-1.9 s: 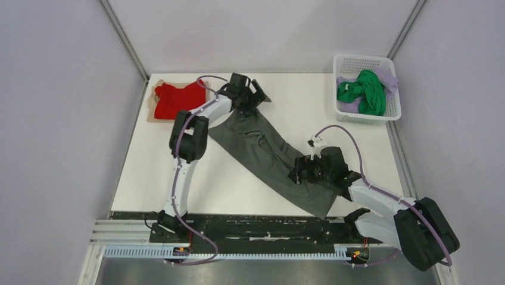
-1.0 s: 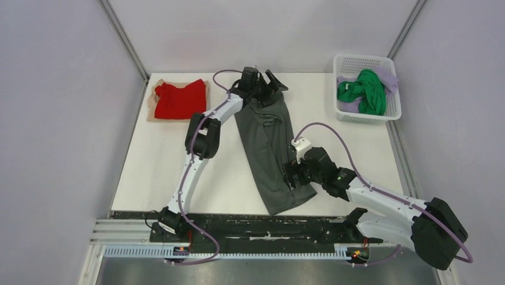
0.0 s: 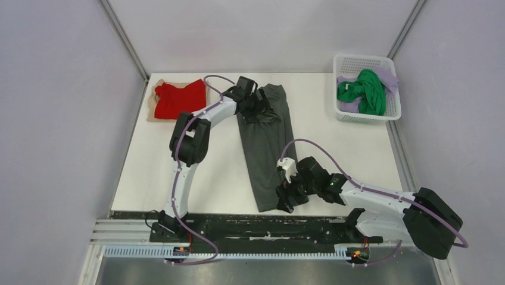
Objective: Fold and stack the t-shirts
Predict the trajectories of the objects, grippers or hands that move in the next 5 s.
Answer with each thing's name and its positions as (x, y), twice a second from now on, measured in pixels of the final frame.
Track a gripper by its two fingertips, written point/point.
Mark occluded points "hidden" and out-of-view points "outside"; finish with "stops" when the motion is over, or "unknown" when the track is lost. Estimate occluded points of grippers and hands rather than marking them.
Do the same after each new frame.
dark grey t-shirt: (267, 147) (266, 143) (264, 138) (263, 135) (263, 135) (263, 135) (263, 136) (263, 138) (263, 135) (262, 129) (262, 124)
robot's left gripper: (258, 121)/(274, 111) (257, 111)/(272, 101) (245, 119)/(264, 113) (228, 182)/(248, 181) (233, 195)/(247, 193) (243, 191)/(244, 191) (242, 202)/(242, 202) (244, 198)/(244, 198) (248, 163)/(248, 163) (247, 139)/(247, 139) (246, 132)/(246, 132)
robot's right gripper: (277, 208)/(288, 192) (262, 199)/(273, 182) (278, 193)/(293, 176) (282, 196)/(293, 184) (284, 196)/(290, 189) (285, 192)/(287, 190) (288, 202)/(288, 202) (288, 199)/(288, 199) (284, 168)/(284, 168) (282, 139)/(282, 139) (281, 128)/(281, 128)

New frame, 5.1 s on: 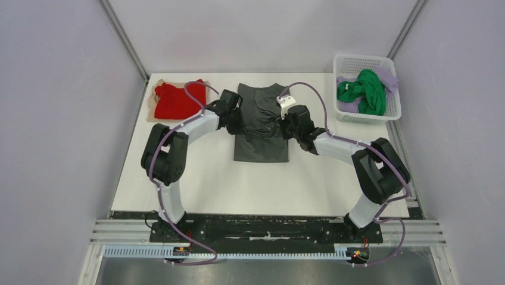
dark grey t-shirt: (262, 124) (262, 124) (262, 124) (262, 124) (262, 124) (262, 124) (260, 130) (258, 138) (257, 146) stops
robot's left gripper: (246, 131)/(246, 131) (233, 120)/(250, 113) (222, 154)/(240, 148) (228, 159)/(241, 154) (235, 159)/(241, 156) (239, 159)/(239, 159) (235, 168)/(235, 168) (230, 171)/(230, 171) (230, 157)/(230, 157) (228, 130)/(228, 130) (231, 122)/(231, 122)
robot's right gripper: (281, 127)/(282, 127) (275, 121)/(294, 114) (285, 146)/(304, 142) (283, 161)/(294, 158) (281, 159)/(290, 158) (281, 160)/(285, 159) (283, 169)/(284, 169) (283, 176)/(283, 176) (282, 154)/(283, 154) (278, 130)/(278, 130) (280, 125)/(281, 125)

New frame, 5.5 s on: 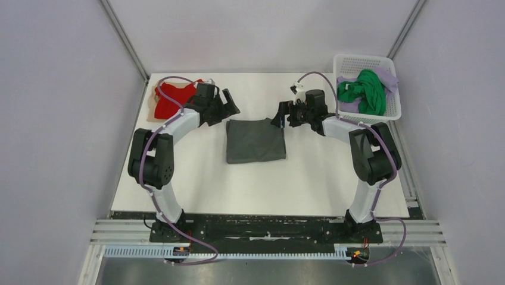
dark grey t-shirt: (256, 141) (256, 141) (256, 141) (257, 141) (259, 140) (258, 139) (245, 127) (226, 103) (209, 88) (199, 84) (194, 88)
robot's left gripper: (223, 120)/(239, 111) (234, 118)/(249, 111) (235, 128)/(250, 120) (224, 130)/(241, 122) (227, 141)/(246, 135) (246, 138)/(247, 138) (233, 118)/(233, 118) (214, 96)/(214, 96) (206, 81)/(206, 81) (196, 69)/(196, 69) (184, 79)/(184, 79)
robot's right gripper: (272, 122)/(287, 119) (263, 121)/(273, 115) (262, 129)/(274, 126) (284, 124)/(301, 118) (293, 132)/(311, 129) (298, 132)/(318, 130) (300, 132)/(320, 130) (304, 131)/(325, 130) (306, 133)/(326, 132) stops

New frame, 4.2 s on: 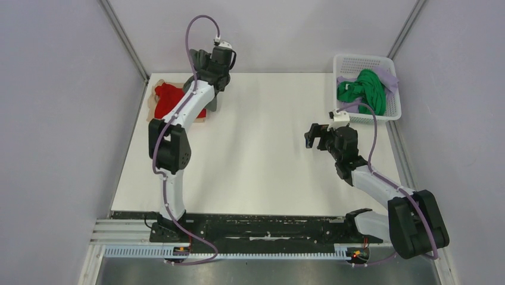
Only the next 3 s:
dark grey t-shirt: (202, 82) (197, 86) (192, 90) (187, 94) stops
robot's left gripper: (202, 74)/(202, 74) (192, 71)/(192, 71) (182, 84)/(182, 85) (175, 87)/(175, 87) (158, 82)/(177, 86) (165, 83)/(186, 81) (206, 129)/(228, 126)
robot's right gripper: (306, 134)/(326, 132) (305, 134)/(326, 133) (306, 136)/(327, 134) (309, 140)/(331, 138) (310, 140)/(331, 139) (311, 139)/(332, 137) (313, 141)/(335, 140)

